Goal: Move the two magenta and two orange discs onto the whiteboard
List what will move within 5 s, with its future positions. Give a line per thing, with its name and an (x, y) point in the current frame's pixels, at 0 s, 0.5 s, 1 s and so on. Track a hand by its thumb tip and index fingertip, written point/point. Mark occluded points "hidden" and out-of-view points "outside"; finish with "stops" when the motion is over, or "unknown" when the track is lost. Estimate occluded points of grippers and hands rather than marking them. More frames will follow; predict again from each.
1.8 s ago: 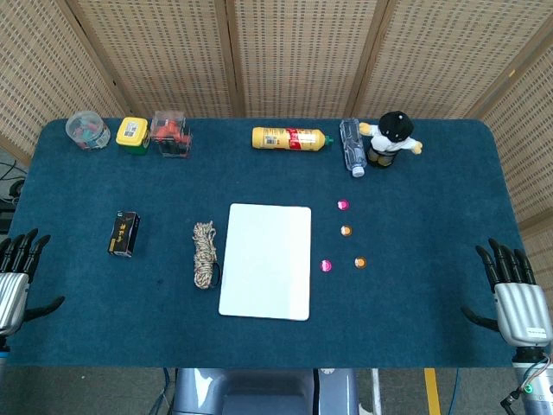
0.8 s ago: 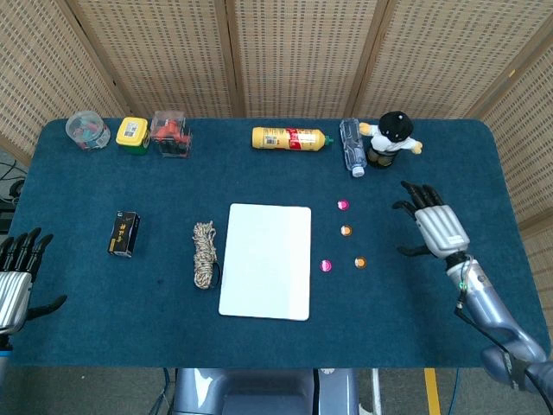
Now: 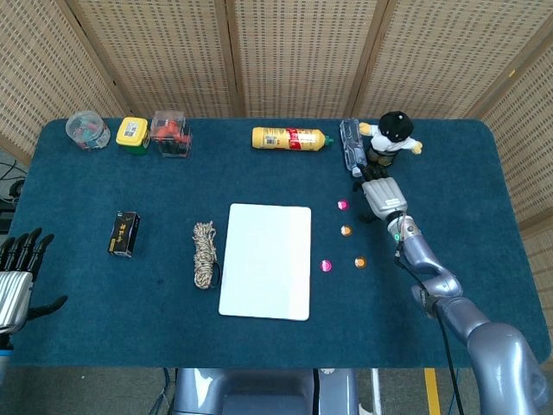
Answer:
magenta disc: (343, 205) (343, 205) (343, 205) (345, 207) (346, 207) (327, 216) (290, 242) (272, 250) stops
right robot hand: (359, 217)/(353, 190) (346, 215)/(343, 192) (340, 214)/(338, 195) (342, 214)/(341, 199) (345, 213)/(344, 200) (326, 222)/(324, 209) (288, 251)/(285, 237) (278, 266)/(257, 225) (304, 269)/(288, 236) (326, 274)/(315, 247) (331, 275)/(324, 254)

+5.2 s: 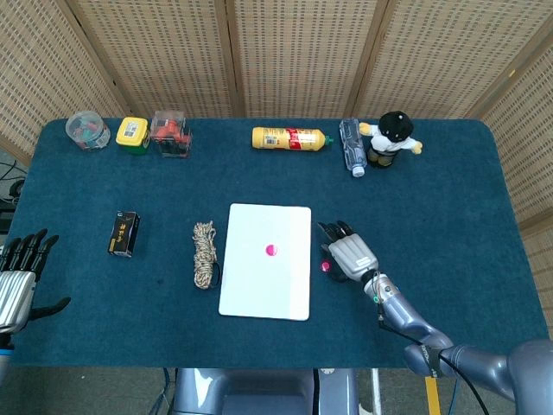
magenta disc: (326, 265) (326, 266) (326, 267) (323, 266) (311, 258) (289, 252) stops
right robot hand: (328, 273)/(324, 257) (327, 274)/(322, 259) (327, 274)/(322, 260) (324, 273)/(320, 259) (311, 265)/(308, 252) (288, 260)/(285, 247) (292, 261)/(283, 240) (314, 241)/(308, 215) (343, 238)/(340, 220) (347, 239)/(344, 222) (347, 239)/(345, 225)

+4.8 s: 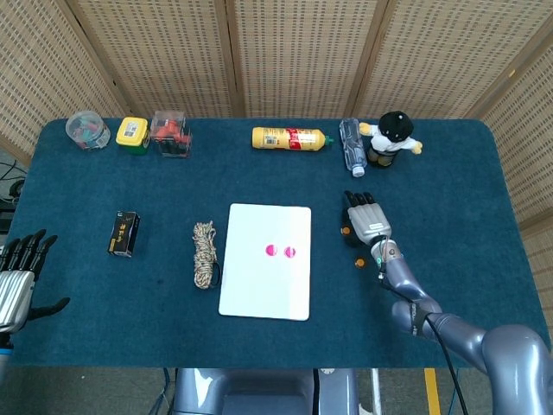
orange disc: (346, 231) (347, 233) (328, 242) (307, 252) (282, 260) (270, 264) stops
right robot hand: (347, 239)/(344, 224) (347, 239)/(346, 226) (330, 250)/(327, 235) (309, 260)/(307, 246) (283, 268)/(282, 254) (272, 271)/(270, 258) (284, 271)/(272, 237) (325, 270)/(318, 242) (353, 271)/(350, 251) (360, 271)/(357, 254) (359, 271)/(357, 256)

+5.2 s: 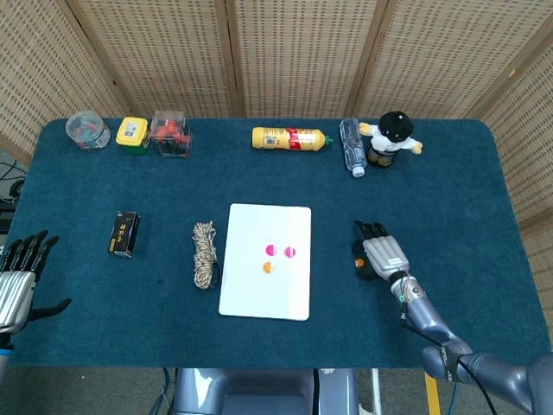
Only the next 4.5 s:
orange disc: (359, 263) (360, 265) (358, 262) (323, 261) (300, 265) (295, 269) stops
right robot hand: (359, 271)/(356, 256) (360, 272)/(358, 258) (357, 270)/(355, 255) (321, 269)/(320, 255) (297, 272)/(296, 259) (292, 277)/(291, 263) (292, 278)/(291, 264) (290, 278)/(289, 264) (288, 276)/(279, 246) (320, 263)/(308, 212)

